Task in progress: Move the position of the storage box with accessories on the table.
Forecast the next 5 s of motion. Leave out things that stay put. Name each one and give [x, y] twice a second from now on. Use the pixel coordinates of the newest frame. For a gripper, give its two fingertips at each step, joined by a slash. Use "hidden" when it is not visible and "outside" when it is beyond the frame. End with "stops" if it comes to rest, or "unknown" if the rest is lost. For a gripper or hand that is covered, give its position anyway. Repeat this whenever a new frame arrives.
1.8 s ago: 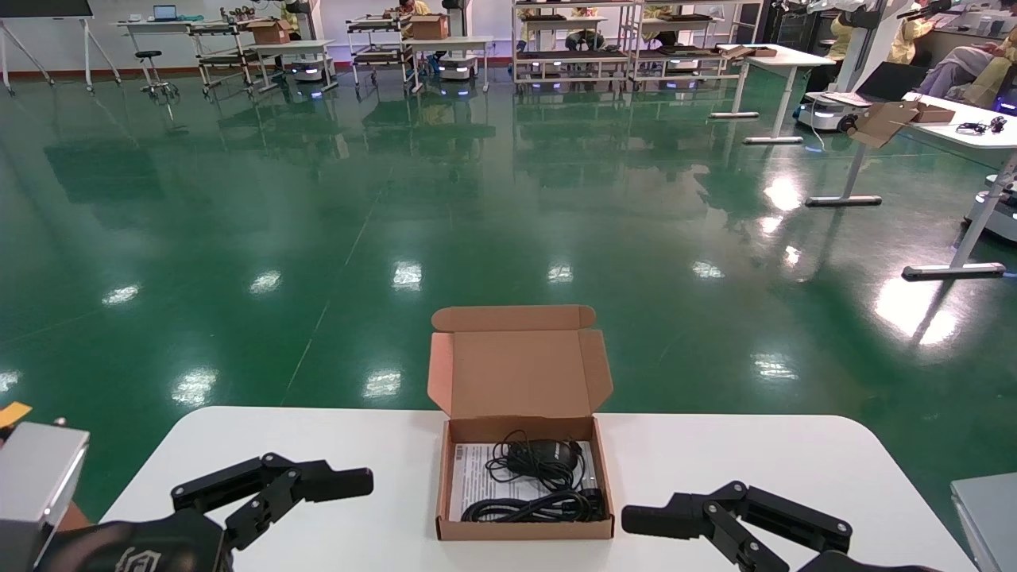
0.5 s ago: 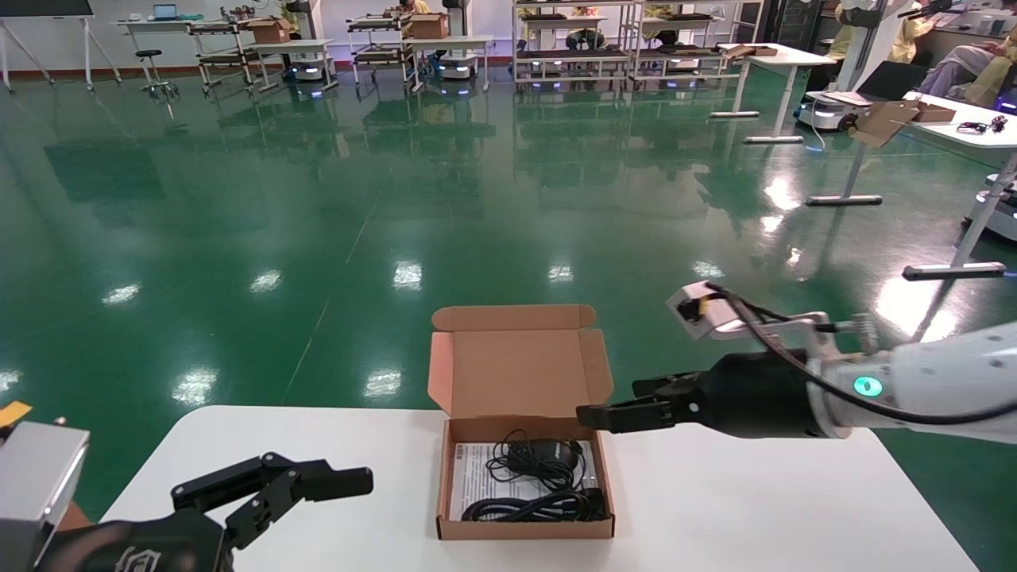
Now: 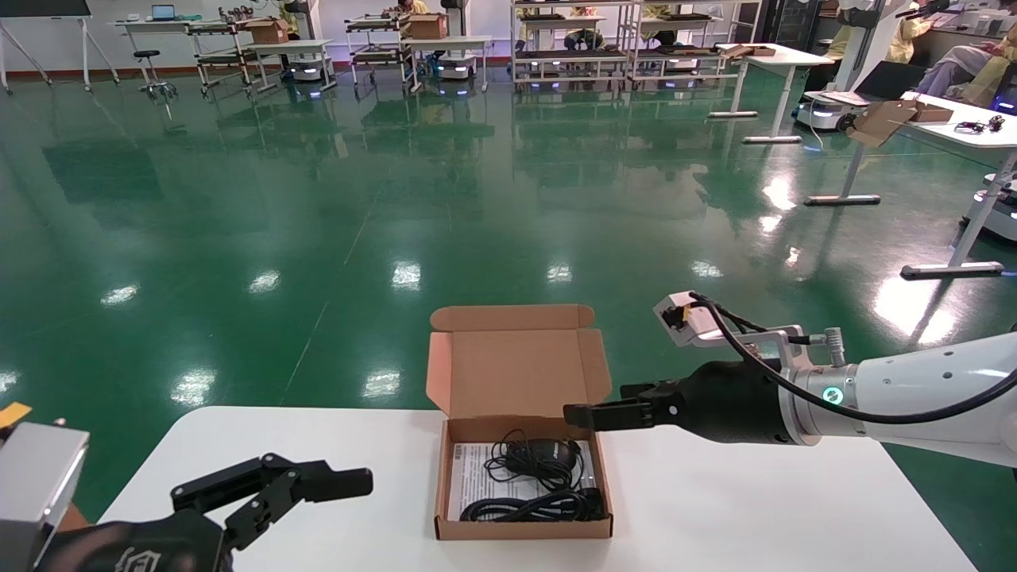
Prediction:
open cardboard box with accessories: [520, 427] [520, 427] [520, 427] [521, 427] [521, 427] [521, 427] [521, 427] [521, 427] [524, 431] [564, 409] [629, 367]
robot's right gripper: [574, 420]/[617, 401] [570, 423]/[614, 408] [579, 440]/[629, 435] [591, 473]/[642, 468] [592, 475]/[642, 473] [583, 477]/[633, 474] [588, 476]/[636, 475] [589, 481]/[626, 479] [603, 485]/[620, 484] [617, 474]/[621, 474] [653, 414]/[656, 414]

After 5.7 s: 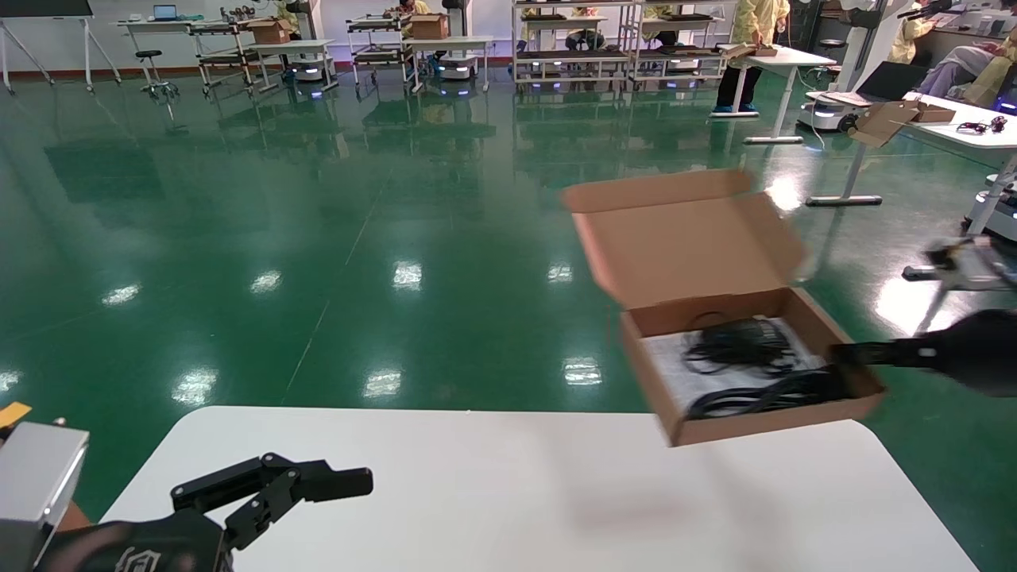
open cardboard box with accessories: [718, 308] [833, 362] [841, 398] [850, 433] [839, 448] [838, 459] stops
robot's right gripper: [825, 361]/[828, 361] [945, 410]/[949, 410] [985, 472]/[989, 472] [981, 494]/[986, 494] [965, 515]/[969, 515] [968, 533]/[973, 533] [958, 522]/[973, 523] [908, 472]/[946, 476] [835, 422]/[883, 434] [820, 408]/[871, 423] [777, 412]/[820, 416]

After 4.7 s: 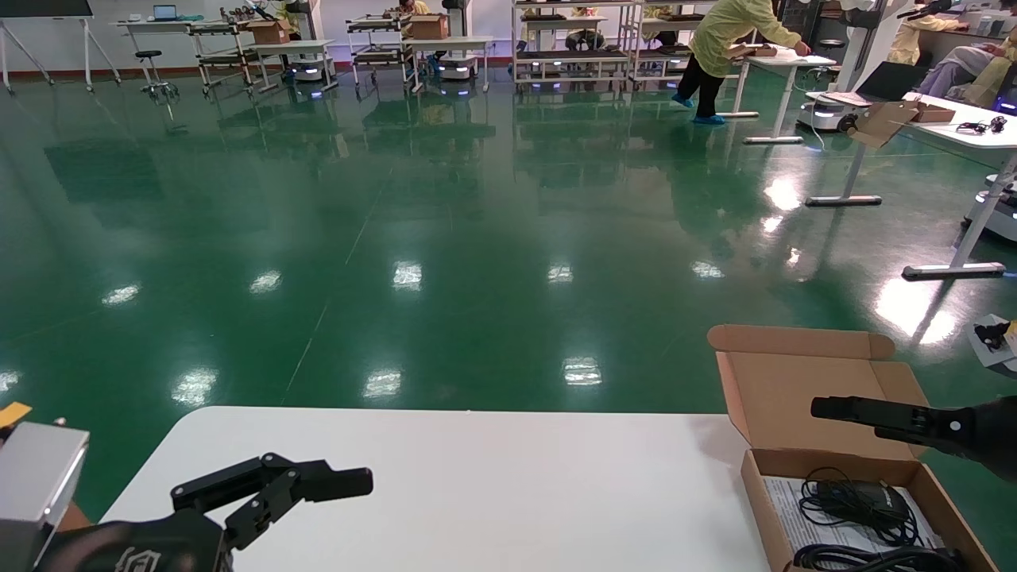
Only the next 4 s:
robot's right gripper: [811, 410]/[861, 423] [750, 416]/[790, 412] [698, 444]/[728, 416] [661, 525]/[679, 451] outside/[642, 553] outside outside outside/[640, 569] outside/[640, 568]

